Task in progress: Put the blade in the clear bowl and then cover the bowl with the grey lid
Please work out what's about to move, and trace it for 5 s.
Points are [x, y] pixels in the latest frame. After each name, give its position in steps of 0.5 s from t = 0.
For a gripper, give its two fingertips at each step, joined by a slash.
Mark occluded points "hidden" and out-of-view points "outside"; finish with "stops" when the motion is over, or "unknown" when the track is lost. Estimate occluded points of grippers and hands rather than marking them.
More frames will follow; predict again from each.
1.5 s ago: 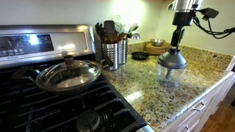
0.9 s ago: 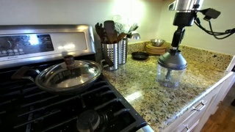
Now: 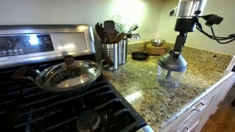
gripper: [178, 54]/[175, 59] [178, 54]/[175, 58] [177, 53]/[175, 56] [178, 53]/[176, 56] [179, 53]/[178, 56] [178, 53]/[176, 56] [177, 53]/[176, 56] [177, 53]/[175, 56] [177, 53]/[175, 56] [175, 52]/[174, 56] [173, 52]/[174, 56]

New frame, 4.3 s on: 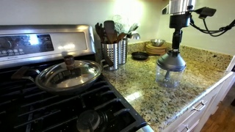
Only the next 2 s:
gripper: [176, 53]/[175, 56] [173, 52]/[174, 56] [173, 54]/[174, 60] [173, 55]/[175, 62] [175, 51]/[175, 57]

